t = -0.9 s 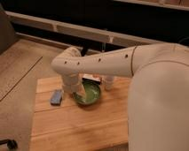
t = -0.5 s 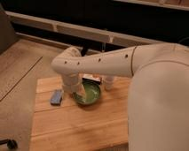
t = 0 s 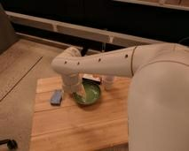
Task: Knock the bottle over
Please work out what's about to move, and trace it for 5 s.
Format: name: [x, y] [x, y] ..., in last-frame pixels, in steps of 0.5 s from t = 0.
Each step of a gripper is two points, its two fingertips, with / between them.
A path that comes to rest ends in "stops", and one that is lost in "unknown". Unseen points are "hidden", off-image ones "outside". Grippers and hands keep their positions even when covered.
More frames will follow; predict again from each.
clear plastic bottle: hidden hidden hidden hidden [70, 85] [70, 85] [70, 85] [70, 85] [70, 84] [69, 81] [65, 77]
robot's right gripper: [66, 99]/[84, 97] [66, 99]/[84, 97] [66, 99]/[84, 97] [61, 98]/[79, 95] [57, 98]/[73, 93] [58, 98]/[74, 93] [59, 95]/[75, 90] [60, 94]/[75, 90] [64, 86]/[78, 80] [68, 81]/[82, 75] [76, 86]/[89, 79]

